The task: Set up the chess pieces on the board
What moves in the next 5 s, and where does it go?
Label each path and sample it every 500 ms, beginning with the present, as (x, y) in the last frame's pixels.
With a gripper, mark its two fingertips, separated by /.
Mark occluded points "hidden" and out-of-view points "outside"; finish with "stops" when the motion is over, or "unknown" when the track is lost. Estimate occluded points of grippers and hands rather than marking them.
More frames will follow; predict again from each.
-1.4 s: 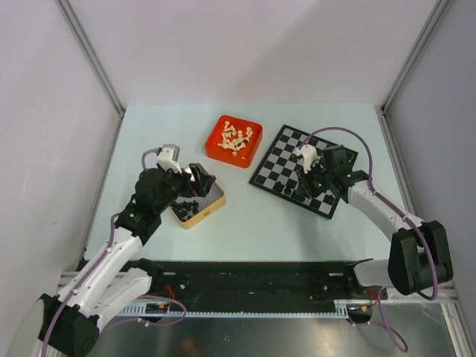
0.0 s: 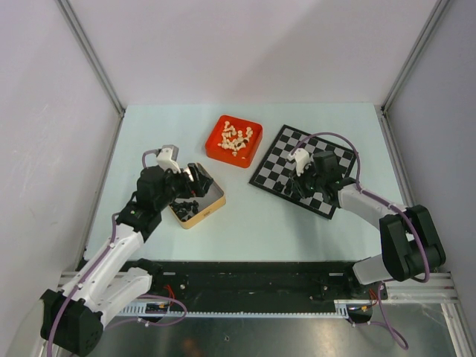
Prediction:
black chess piece: hidden hidden hidden hidden hidden hidden (181, 185) hidden hidden hidden (269, 204)
robot's left gripper: (190, 178)/(211, 178) (190, 180)/(212, 180) (189, 181)/(210, 180) (184, 192)/(207, 187) (182, 187)/(198, 181) (185, 186)/(194, 181) (187, 182)/(193, 178) (188, 181)/(190, 180) (194, 182)/(197, 182) (254, 195)/(255, 196) (269, 210)/(269, 211)
robot's right gripper: (293, 189)/(295, 186) (293, 194)/(300, 188) (300, 190)/(308, 180) (300, 190)/(307, 182) (300, 190)/(308, 182) (301, 190)/(309, 182) (301, 190)/(308, 182) (301, 190)/(309, 182) (298, 192)/(304, 183) (288, 218)/(281, 197) (283, 219)/(274, 199)

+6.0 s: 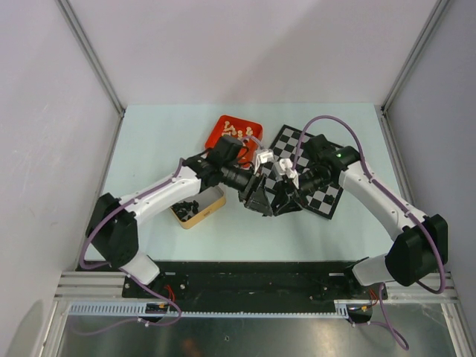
black chess piece: (272, 212) (272, 193) (272, 176) (272, 165) (269, 164) (270, 164) (270, 164) (271, 164) (271, 167) (271, 173) (270, 179)
robot's left gripper: (269, 206)/(273, 213) (242, 169)/(254, 180) (242, 164)/(251, 161) (249, 160)/(254, 152) (261, 163)/(265, 156) (265, 163)/(267, 158) (267, 161)/(268, 160) (268, 162)/(269, 161) (270, 162)/(270, 161) (268, 161)/(268, 161) (266, 173)/(266, 173)
robot's right gripper: (274, 213)/(271, 207) (276, 196)/(275, 191) (277, 177)/(277, 173) (275, 165)/(275, 163) (272, 165)/(273, 162) (273, 163)/(273, 161) (273, 163)/(274, 162) (274, 164)/(275, 162) (274, 164)/(275, 163) (276, 165)/(280, 159) (304, 168)/(315, 159)

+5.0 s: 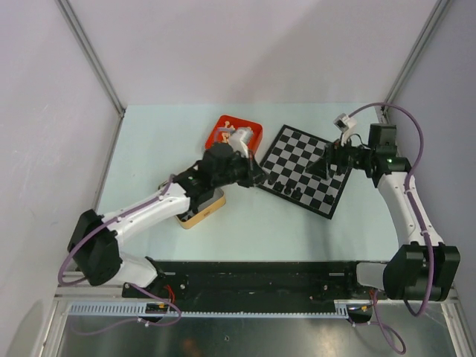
black chess piece: (270, 179) hidden hidden hidden hidden hidden hidden hidden hidden hidden (306, 198)
robot's left gripper: (269, 175)/(269, 175) (307, 199)/(307, 199) (312, 196)/(312, 196) (312, 194)/(312, 194) (309, 194)/(309, 194) (310, 194)/(310, 194) (310, 195)/(310, 195) (310, 195)/(310, 195) (309, 194)/(311, 196) (308, 193)/(311, 196) (309, 186)/(315, 191)
robot's right gripper: (307, 169)/(319, 160) (334, 171)/(351, 169) (341, 175)/(359, 173) stops

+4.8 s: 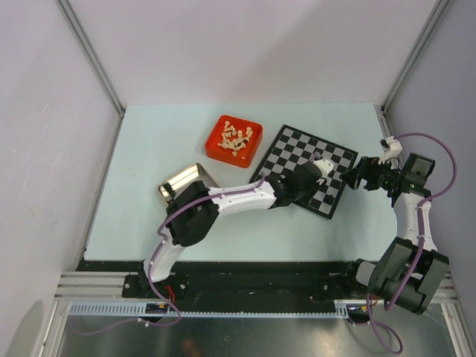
black chess pawn: hidden hidden (188, 208) (188, 208) (188, 208) (188, 208) (188, 208) (188, 208) (198, 195) (221, 178) (258, 171)
robot's left gripper: (308, 190)/(313, 194) (302, 166)/(320, 179) (229, 148)/(256, 154) (180, 176)/(201, 169) (182, 194)/(197, 188) (179, 201)/(187, 199) (182, 204)/(189, 203) (186, 205)/(188, 205) (185, 195)/(186, 195) (211, 178)/(212, 178) (257, 171)/(258, 171)
robot's right gripper: (341, 175)/(358, 173) (340, 176)/(355, 172) (328, 172)/(342, 164) (293, 192)/(302, 176) (273, 190)/(278, 173) (259, 194)/(263, 177) (258, 194)/(263, 177) (258, 194)/(263, 177) (258, 194)/(263, 177) (269, 182)/(275, 166) (301, 167)/(314, 155)

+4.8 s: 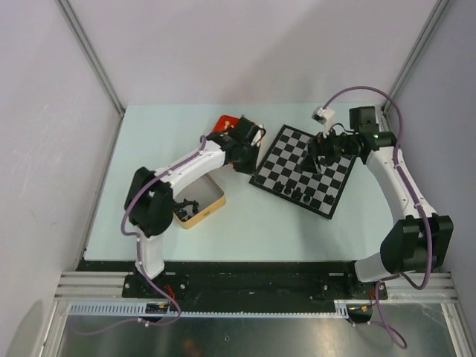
black chess pawn: (254, 173) (267, 167) (265, 170) (265, 171) (265, 171) (265, 171) (265, 171) (265, 171) (265, 171) hidden hidden
robot's left gripper: (253, 173)/(254, 174) (266, 165)/(267, 165) (264, 169)/(265, 169) (266, 168)/(267, 169) (265, 170)/(266, 170) (263, 169)/(268, 171) (260, 155)/(278, 160) (217, 130)/(244, 131) (151, 161)/(177, 152) (131, 178)/(157, 166) (132, 185)/(158, 173)
robot's right gripper: (298, 168)/(310, 155) (306, 164)/(319, 153) (308, 162)/(322, 152) (308, 162)/(321, 152) (308, 162)/(321, 151) (308, 161)/(321, 151) (307, 162)/(320, 151) (282, 180)/(289, 163) (223, 188)/(224, 176) (201, 202)/(200, 194) (197, 202)/(196, 194)

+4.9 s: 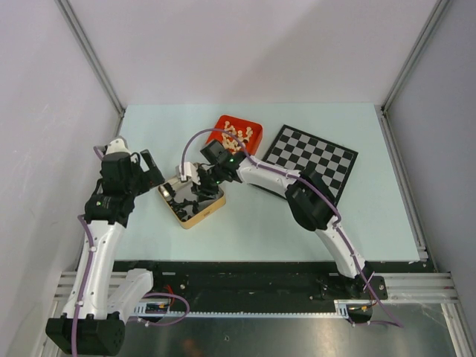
black chess pawn: (195, 204) (195, 204) (195, 203) (194, 195) (222, 168) (239, 170) (256, 173) (272, 175) stops
robot's left gripper: (132, 184)/(158, 172) (132, 186)/(158, 175) (132, 187)/(157, 175) (135, 188)/(160, 177) (148, 193)/(171, 183) (162, 196)/(183, 185) (166, 201)/(186, 190) stops
robot's right gripper: (198, 201)/(197, 194) (197, 205)/(195, 197) (195, 205)/(194, 203) (193, 193)/(193, 191) (224, 166)/(224, 164) (271, 170)/(271, 169) (271, 170)/(272, 169) (272, 174)/(273, 173) stops

